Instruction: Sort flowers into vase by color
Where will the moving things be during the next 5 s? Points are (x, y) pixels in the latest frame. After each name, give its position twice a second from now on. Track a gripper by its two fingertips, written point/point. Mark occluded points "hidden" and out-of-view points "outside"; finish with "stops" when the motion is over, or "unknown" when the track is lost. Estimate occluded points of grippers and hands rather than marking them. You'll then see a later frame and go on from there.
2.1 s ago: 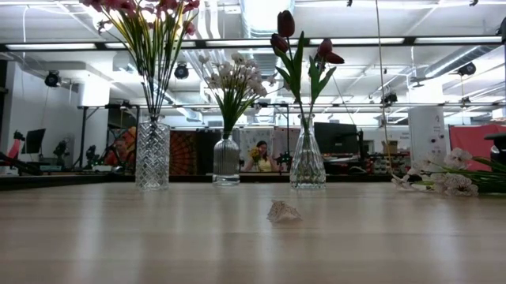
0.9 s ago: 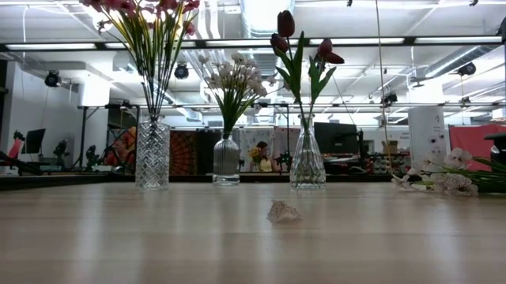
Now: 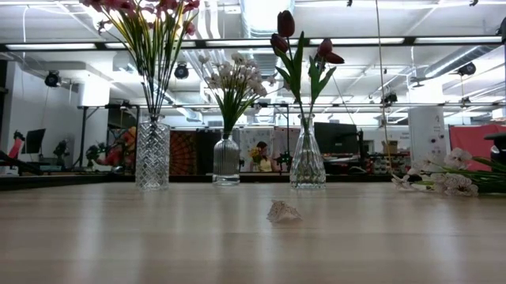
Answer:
pink flower stem: hidden hidden hidden (211, 3) (205, 10) (198, 12) (192, 13) (182, 15) (175, 22) (172, 27) (171, 29)
robot's left gripper: outside outside outside outside outside (97, 17)/(85, 1) (93, 68)/(83, 52) (97, 78)/(94, 66) (98, 85)/(96, 76) stops
robot's right gripper: outside outside outside outside outside (191, 2)/(192, 2) outside outside (171, 13)/(172, 13) (169, 19)/(169, 19) (169, 22)/(169, 23)

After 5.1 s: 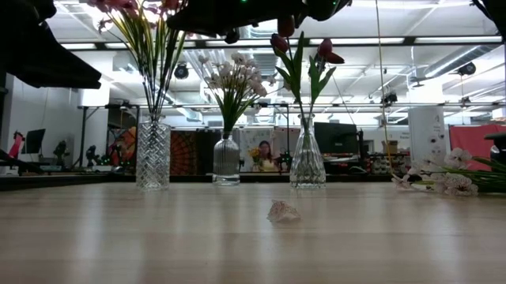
pink flower stem: (171, 29) (171, 29) (170, 32) (169, 35) (165, 38) stops
robot's left gripper: (99, 84)/(99, 76) (99, 84)/(99, 76) (99, 84)/(99, 77) (100, 81)/(100, 75) (101, 86)/(104, 80) (100, 103)/(105, 97) (103, 108)/(104, 101) (90, 41)/(57, 23) (111, 113)/(106, 109) (120, 127)/(123, 127) (123, 130)/(126, 126)
robot's right gripper: (169, 22)/(169, 23) (169, 23)/(170, 23) (170, 27)/(170, 27) (163, 36)/(163, 36) stops

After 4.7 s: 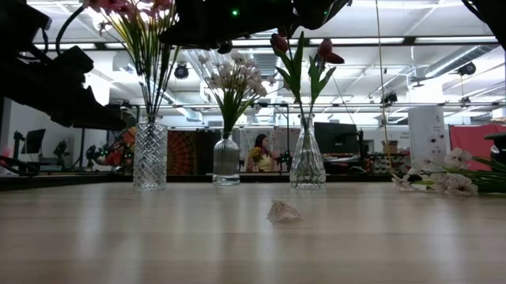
robot's left gripper: (122, 126)/(125, 124) (125, 130)/(129, 126) (132, 127)/(138, 122) (135, 134)/(145, 130) (142, 138)/(151, 134) (145, 140)/(157, 138) (148, 145)/(157, 145) stops

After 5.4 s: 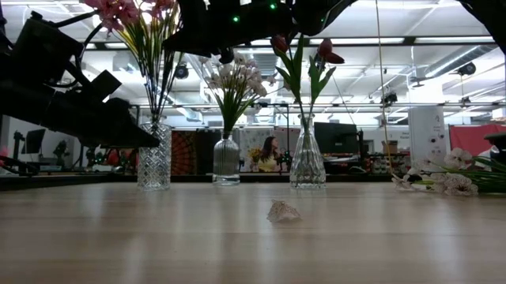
pink flower stem: (168, 46) (168, 47) (168, 48) (168, 48) (169, 50) (169, 50) (167, 51) (166, 51) (162, 59) (157, 68) (154, 74)
robot's right gripper: (166, 46)/(166, 46) (166, 51)/(166, 51) (164, 49)/(164, 50) (164, 50)/(164, 50) (166, 54)/(166, 55) (165, 53)/(166, 53) (163, 52)/(164, 52) (162, 52)/(162, 52) (156, 62)/(156, 62) (146, 81)/(146, 81) (148, 87)/(149, 87)

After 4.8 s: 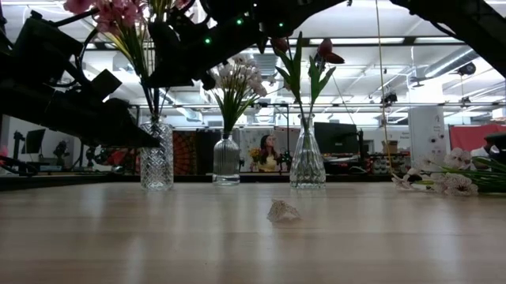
pink flower stem: (153, 73) (155, 77) (156, 78) (156, 78) (156, 77) (156, 76) (156, 76) (156, 76) (158, 77) (162, 80) (166, 83)
robot's right gripper: (147, 84)/(147, 84) (147, 90)/(148, 90) (148, 90)/(148, 90) (146, 81)/(152, 83) (150, 69)/(159, 73) (150, 52)/(155, 56) (153, 55)/(153, 55) (155, 59)/(155, 60) (158, 64)/(158, 64) (157, 79)/(157, 79) (157, 83)/(157, 83)

